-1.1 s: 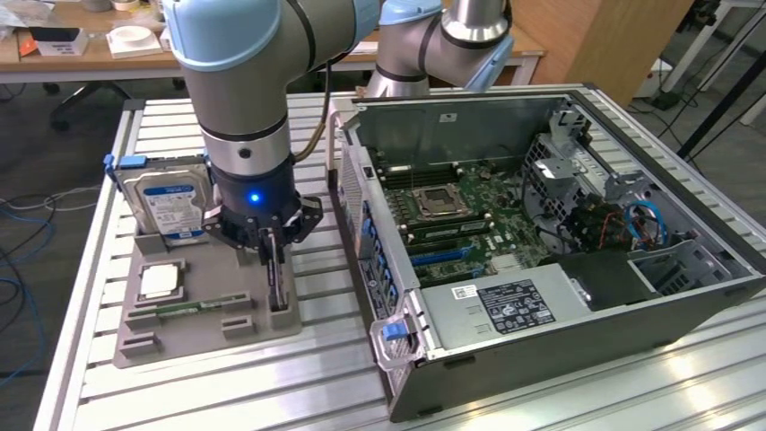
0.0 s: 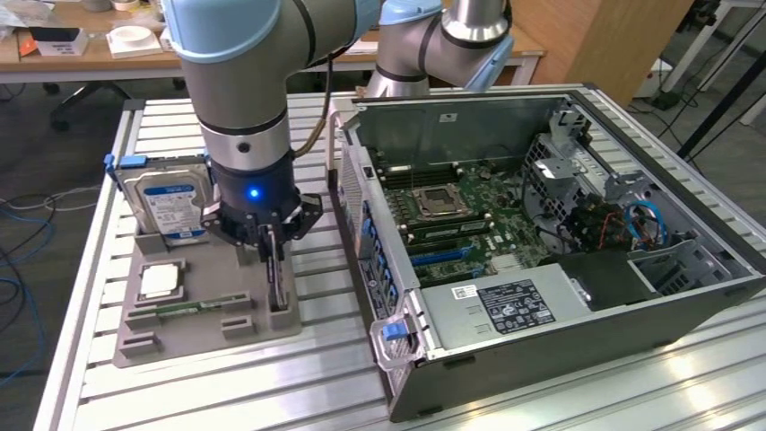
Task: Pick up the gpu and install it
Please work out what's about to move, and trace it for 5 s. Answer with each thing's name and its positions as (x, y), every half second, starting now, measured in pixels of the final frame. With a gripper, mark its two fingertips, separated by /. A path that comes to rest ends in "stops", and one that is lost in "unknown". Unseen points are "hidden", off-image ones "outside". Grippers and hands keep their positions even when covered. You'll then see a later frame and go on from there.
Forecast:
graphics card: (274, 260) (274, 258) (273, 256) (273, 254) (272, 251) (272, 247) (270, 243) (270, 240) (272, 248) (276, 262) (276, 262)
gripper: (279, 257)/(266, 259) (279, 255)/(265, 256) (278, 253)/(265, 254) (278, 251)/(265, 252) (278, 248)/(264, 250) (277, 245)/(264, 246) (277, 242)/(263, 243) stops

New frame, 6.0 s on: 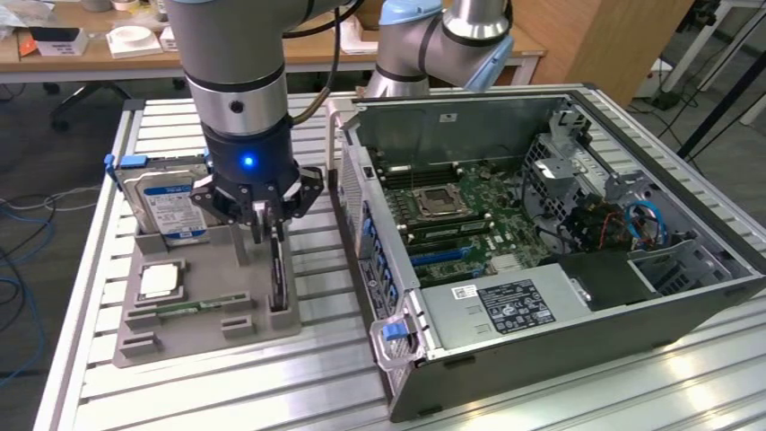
gripper: (280, 238)/(259, 240) (280, 239)/(259, 241) (280, 240)/(260, 242) (280, 240)/(260, 242) (286, 239)/(255, 242) (289, 242)/(253, 245) (290, 246)/(254, 250) (296, 250)/(261, 253) (294, 254)/(260, 258) stops

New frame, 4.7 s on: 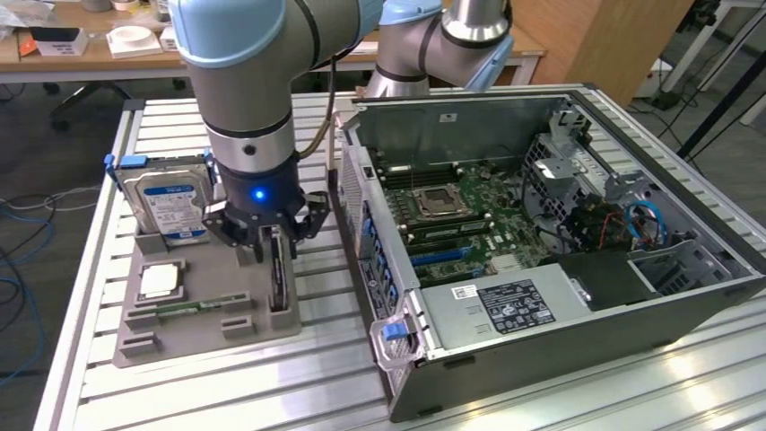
graphics card: (276, 262) (276, 262) (277, 262) (277, 262) (278, 262) (278, 262) (279, 262) (279, 262) (276, 248) (273, 234) (270, 219)
gripper: (294, 255)/(259, 259) (291, 256)/(263, 259) (287, 256)/(266, 259) (284, 257)/(269, 258) (284, 257)/(270, 258) (284, 257)/(270, 258) (284, 257)/(270, 258) (283, 255)/(270, 256) (282, 245)/(268, 246) (281, 233)/(266, 234) (279, 220)/(264, 222)

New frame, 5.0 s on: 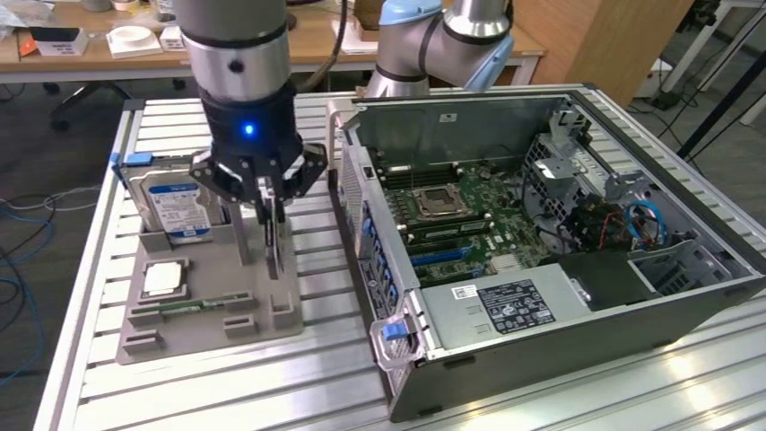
graphics card: (270, 219) (269, 204) (268, 189) (267, 174) (268, 162) (274, 154) (280, 146) (297, 141) (320, 138) (342, 135) (361, 132)
gripper: (279, 220)/(264, 222) (278, 207)/(262, 208) (276, 195)/(261, 196) (274, 180)/(258, 181) (273, 166)/(256, 167) (271, 151)/(254, 152) (279, 150)/(263, 151) (302, 148)/(286, 149) (324, 146)/(309, 147) (345, 144)/(330, 145) (366, 142)/(351, 143)

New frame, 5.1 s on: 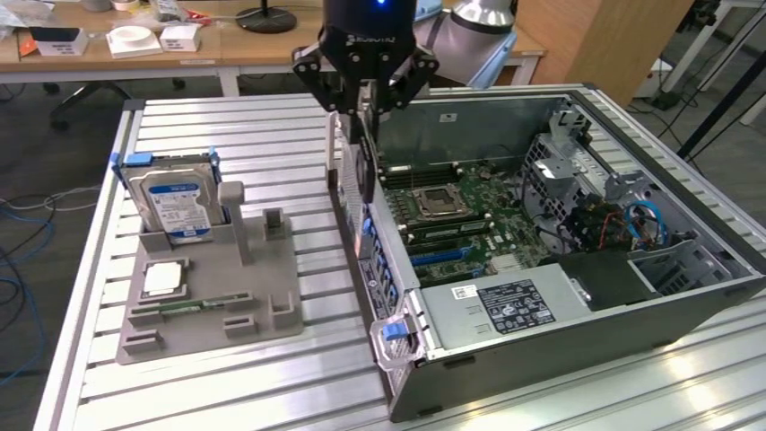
graphics card: (365, 132) (382, 131) (398, 129) (414, 128) (431, 128) (448, 127) (465, 127) (480, 126) (495, 125) stops
gripper: (368, 141)/(353, 142) (376, 137)/(361, 137) (395, 134)/(381, 135) (414, 132)/(400, 133) (432, 130)/(419, 130) (450, 128)/(437, 129) (468, 127)/(455, 128) (485, 126)/(472, 127) (501, 125)/(489, 126) stops

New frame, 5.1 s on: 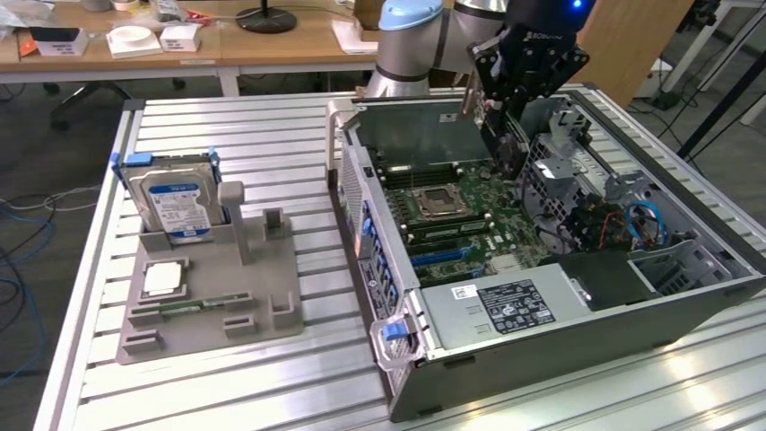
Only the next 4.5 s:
graphics card: (499, 125) (499, 125) (498, 125) (496, 125) (493, 125) (491, 125) (489, 125) (487, 126) stops

